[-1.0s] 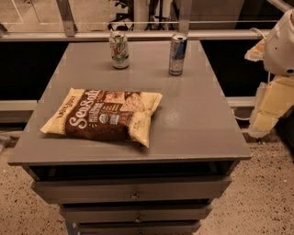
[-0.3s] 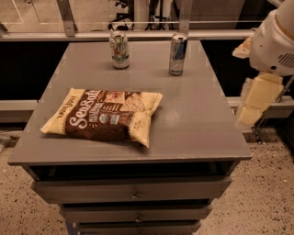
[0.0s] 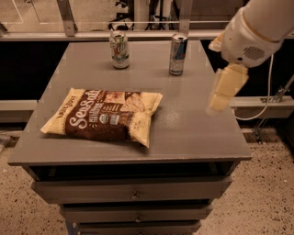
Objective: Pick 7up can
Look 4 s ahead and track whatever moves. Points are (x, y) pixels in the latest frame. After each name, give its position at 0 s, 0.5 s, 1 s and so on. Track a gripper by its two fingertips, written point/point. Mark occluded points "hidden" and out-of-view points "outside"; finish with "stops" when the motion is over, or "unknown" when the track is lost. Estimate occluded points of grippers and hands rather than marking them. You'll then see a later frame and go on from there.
robot gripper: (212, 112)/(211, 47) (173, 93)/(180, 37) (154, 83)/(165, 33) (145, 77)/(158, 31) (136, 72)/(151, 32) (127, 67)/(143, 32) (119, 63)/(135, 33) (111, 59)/(127, 34) (109, 53)/(119, 39)

